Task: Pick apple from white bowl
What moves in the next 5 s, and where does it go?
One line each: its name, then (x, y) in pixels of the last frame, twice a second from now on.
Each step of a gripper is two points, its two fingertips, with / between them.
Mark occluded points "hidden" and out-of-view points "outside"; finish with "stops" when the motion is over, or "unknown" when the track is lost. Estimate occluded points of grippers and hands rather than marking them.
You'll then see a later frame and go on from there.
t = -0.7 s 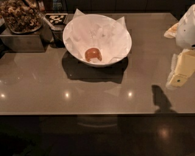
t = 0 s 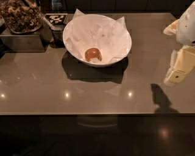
robot gripper: (167, 83)/(164, 32) (157, 64)/(158, 19) (148, 46)/(151, 5) (146, 48)/(151, 7) (139, 48)/(145, 11) (130, 47)/(135, 16) (122, 44)/(126, 20) (115, 41)/(117, 24) (106, 42)/(107, 27) (100, 45)/(100, 28) (100, 48)/(99, 30)

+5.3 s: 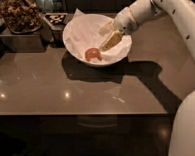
red apple: (93, 55) (93, 55) (93, 55) (93, 55) (93, 55) (93, 55) (93, 55) (93, 55) (93, 55) (95, 49) (97, 43)
robot gripper: (101, 49)/(99, 32) (99, 53)/(97, 37) (96, 54)/(94, 37) (93, 55)/(92, 38) (93, 56)/(92, 40) (93, 57)/(92, 41) (92, 59)/(92, 43) (93, 61)/(93, 47) (93, 61)/(94, 49) (95, 57)/(96, 43) (98, 53)/(99, 37)

